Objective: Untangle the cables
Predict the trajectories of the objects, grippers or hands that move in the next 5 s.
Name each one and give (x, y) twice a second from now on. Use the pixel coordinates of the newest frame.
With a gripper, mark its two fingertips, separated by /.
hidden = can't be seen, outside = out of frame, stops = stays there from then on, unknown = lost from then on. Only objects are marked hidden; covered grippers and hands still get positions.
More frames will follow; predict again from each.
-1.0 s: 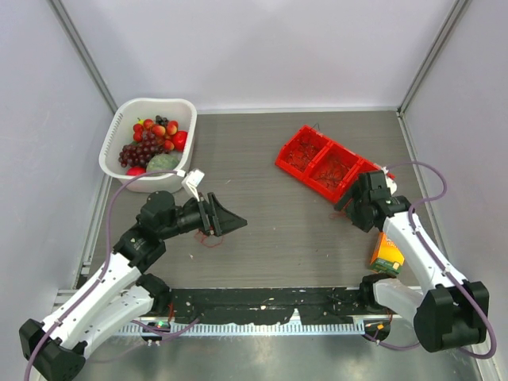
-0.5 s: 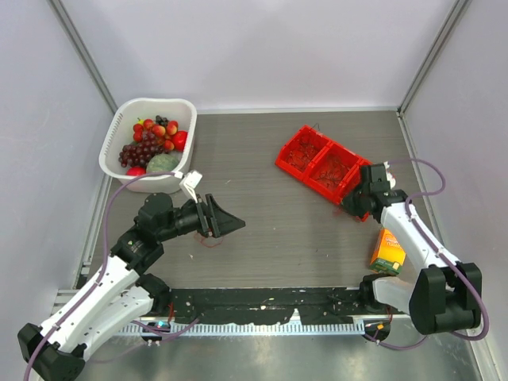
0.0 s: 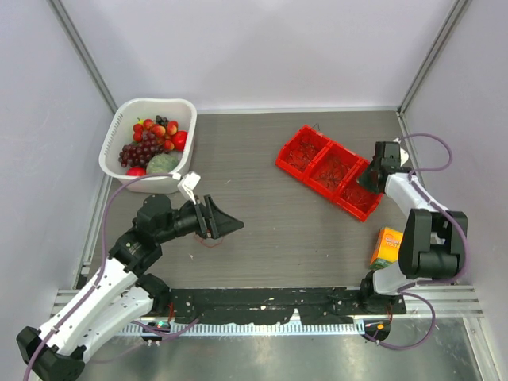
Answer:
thin red cable: (212, 231) (212, 231) (212, 231) (212, 231) (212, 231) (237, 217) (328, 192) (363, 190) (361, 192) hidden hidden
robot's left gripper: (231, 221)/(242, 223) (229, 223)/(240, 225) (226, 223)/(239, 225) (183, 215)/(200, 216) (166, 224)/(184, 224) (168, 224)/(187, 223) (172, 224)/(191, 223) (175, 224)/(193, 224) (176, 225)/(194, 225) (181, 224)/(199, 225) (187, 223)/(204, 225)
robot's right gripper: (360, 185)/(360, 185) (359, 188)/(360, 188) (359, 178)/(376, 184) (242, 208)/(259, 203) (200, 236)/(215, 226) (226, 227)/(226, 227) (345, 172)/(345, 172) (369, 190)/(369, 190) (357, 189)/(359, 190) (359, 182)/(374, 188) (337, 219)/(349, 224)

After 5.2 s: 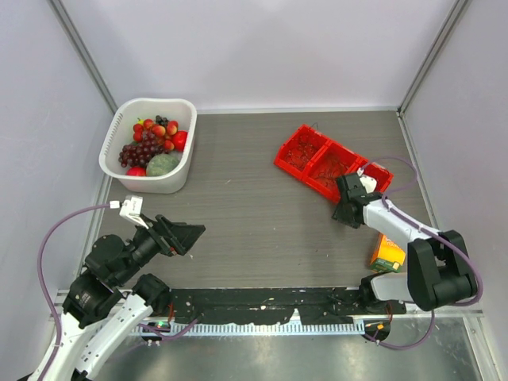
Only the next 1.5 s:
robot's right gripper: (339, 219)/(347, 223) (348, 206)/(348, 206) (357, 195)/(357, 195) (357, 184)/(366, 188)

